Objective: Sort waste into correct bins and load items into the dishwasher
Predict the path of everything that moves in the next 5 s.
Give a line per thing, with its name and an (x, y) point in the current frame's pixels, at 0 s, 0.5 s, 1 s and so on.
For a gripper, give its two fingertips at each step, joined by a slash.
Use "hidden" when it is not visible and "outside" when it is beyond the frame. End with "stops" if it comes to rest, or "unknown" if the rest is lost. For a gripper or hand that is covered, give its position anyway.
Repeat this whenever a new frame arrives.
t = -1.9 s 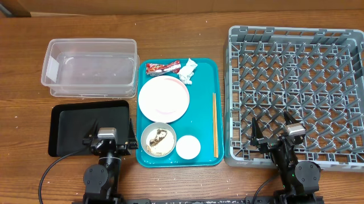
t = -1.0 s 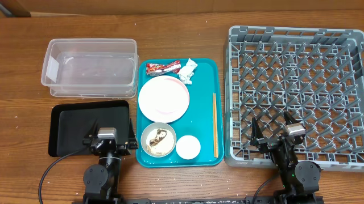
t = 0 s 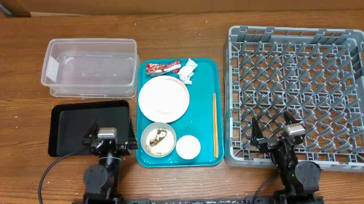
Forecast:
white cup: (188, 147) (188, 147) (188, 147) (188, 147) (188, 147) (188, 147) (185, 132) (190, 107) (196, 103) (197, 103) (200, 105)
robot's left gripper: (98, 120)/(130, 120) (102, 120)/(132, 120) (122, 116)/(149, 125) (118, 96)/(148, 97) (162, 124)/(186, 126) (173, 138)/(187, 141) (173, 138)/(173, 138) (179, 107)/(179, 107) (184, 104)/(184, 103) (186, 105)/(186, 105) (188, 106)/(188, 106)
robot's right gripper: (255, 118)/(285, 113) (256, 116)/(287, 110) (238, 132)/(261, 119) (247, 114)/(274, 109) (244, 104)/(269, 110) (248, 108)/(273, 117) (250, 107)/(276, 117) (225, 111)/(239, 105) (204, 121)/(212, 107) (205, 110)/(214, 99) (204, 114)/(211, 100)

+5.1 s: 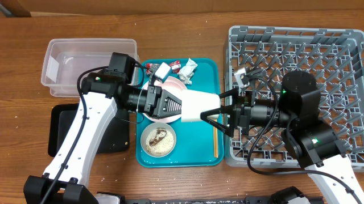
white cup: (200, 106) (197, 107) (224, 122) (251, 137) (245, 146) stops
grey bowl: (159, 139) (159, 139) (159, 139) (159, 139) (159, 139) (159, 139) (158, 140) (155, 139) (155, 137) (156, 134) (133, 128)
rice with brown food scrap: (159, 141) (159, 141) (159, 141) (159, 141) (159, 141) (159, 141) (158, 141) (155, 141) (156, 139) (157, 137) (131, 132)
robot's left gripper: (190, 108)/(190, 108) (190, 111)/(192, 109) (163, 113)/(173, 108) (143, 106)/(158, 105) (129, 120)/(145, 118) (157, 135)/(171, 135) (167, 139)/(176, 139) (166, 135)/(173, 135) (171, 137)/(175, 138) (171, 138)/(171, 138) (158, 127)/(158, 127)
robot's right gripper: (201, 117)/(208, 102) (201, 115)/(206, 106) (247, 131)/(263, 133) (252, 139)/(270, 145) (232, 118)/(261, 125) (226, 104)/(253, 110) stops

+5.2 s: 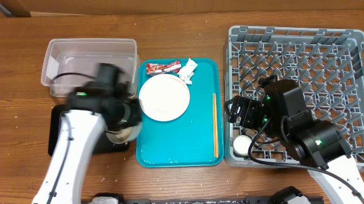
grey bowl: (123, 126) (109, 125) (109, 118) (107, 115) (108, 115) (126, 101) (156, 76) (199, 66) (194, 79) (185, 107) (181, 130)
rice with brown food scrap: (121, 130) (102, 138) (108, 138) (109, 135) stops
robot's left gripper: (140, 120)/(140, 120) (112, 117)/(112, 117) (111, 111)/(111, 111) (106, 111)/(106, 111) (105, 109)/(105, 109) (115, 107)/(115, 107) (162, 79)/(162, 79) (206, 70)/(206, 70) (206, 67)/(206, 67) (198, 110)/(198, 110) (189, 132)/(191, 132)
robot's right gripper: (227, 107)/(254, 113) (227, 109)/(255, 115) (227, 109)/(255, 115) (227, 109)/(255, 115) (228, 110)/(255, 116) (228, 110)/(255, 116) (255, 97)/(281, 113) (259, 101)/(285, 117) (257, 103)/(284, 117) stops

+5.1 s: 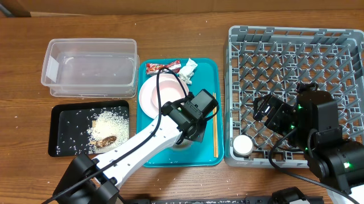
grey bowl: (180, 135) (181, 143) stops
crumpled white napkin: (187, 71) (187, 71) (187, 71) (187, 71) (186, 78) (130, 69) (107, 70) (99, 75) (99, 75) hidden (99, 75)
red snack wrapper: (163, 68) hidden hidden (163, 68) (163, 68) (163, 68) (163, 68) (163, 68) hidden hidden (125, 70)
robot's left gripper: (188, 130)/(192, 131) (180, 116)/(197, 120) (159, 69)/(179, 72) (184, 63)/(199, 69) (193, 74)/(193, 74) (121, 50)/(122, 50) (125, 51)/(144, 51) (168, 55)/(183, 65) (171, 66)/(171, 66) (139, 32)/(139, 32) (118, 51)/(128, 54)
robot's right gripper: (257, 104)/(284, 117) (257, 104)/(284, 117) (255, 103)/(283, 117) (249, 103)/(276, 117) stops

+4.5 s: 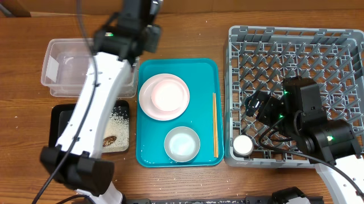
robot's left gripper: (139, 32)/(139, 32) (118, 51)/(128, 54) (98, 49)/(115, 50) (67, 91)/(107, 83) (68, 96)/(108, 87) (68, 95)/(108, 86) (64, 106)/(106, 98) (78, 94)/(116, 92) (96, 121)/(128, 122) (107, 120)/(137, 121) (108, 119)/(137, 121)
robot's right gripper: (248, 104)/(276, 116) (248, 104)/(276, 116) (248, 106)/(276, 117) (223, 116)/(250, 116) (223, 105)/(254, 105) (228, 99)/(259, 102) stops

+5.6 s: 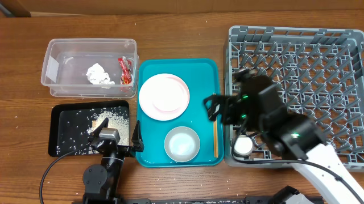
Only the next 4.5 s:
grey bowl: (182, 144) (182, 144) (180, 145) (181, 144) (188, 131) (221, 97) (307, 68) (307, 77) (283, 75) (294, 74)
robot's right gripper: (203, 107)/(230, 106) (185, 138)/(206, 128) (193, 141)/(198, 137) (194, 146)/(200, 140) (199, 141)/(199, 141) (250, 103)/(251, 103) (322, 92)/(322, 92) (314, 93)/(314, 93) (294, 90)/(294, 90) (301, 87)/(302, 87)

